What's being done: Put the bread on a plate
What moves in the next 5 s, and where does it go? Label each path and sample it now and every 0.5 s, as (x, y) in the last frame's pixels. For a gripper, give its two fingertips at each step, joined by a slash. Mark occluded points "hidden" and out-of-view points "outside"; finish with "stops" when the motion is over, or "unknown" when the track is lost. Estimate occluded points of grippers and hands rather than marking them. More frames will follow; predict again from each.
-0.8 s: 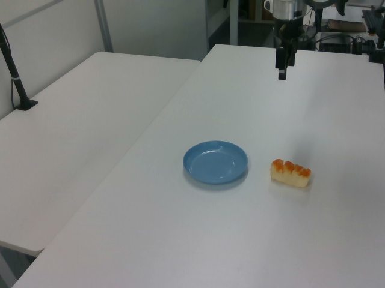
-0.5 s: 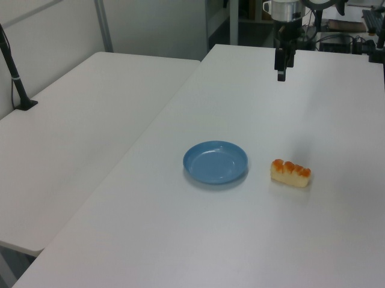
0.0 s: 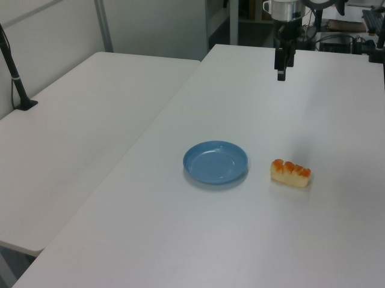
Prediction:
bread roll with orange top: (291, 173) (291, 173) (291, 173) (290, 173) (286, 172) (253, 141) (231, 147) (214, 154) stops
gripper: (289, 68)/(281, 81) (293, 82)/(288, 96) (289, 120)/(285, 137) (288, 159)/(283, 179) (284, 170)/(282, 177) (249, 139)/(247, 142) (219, 148)/(216, 152) (217, 142)/(206, 155) (230, 107)/(216, 122) (276, 55)/(266, 68) (284, 53)/(277, 65)

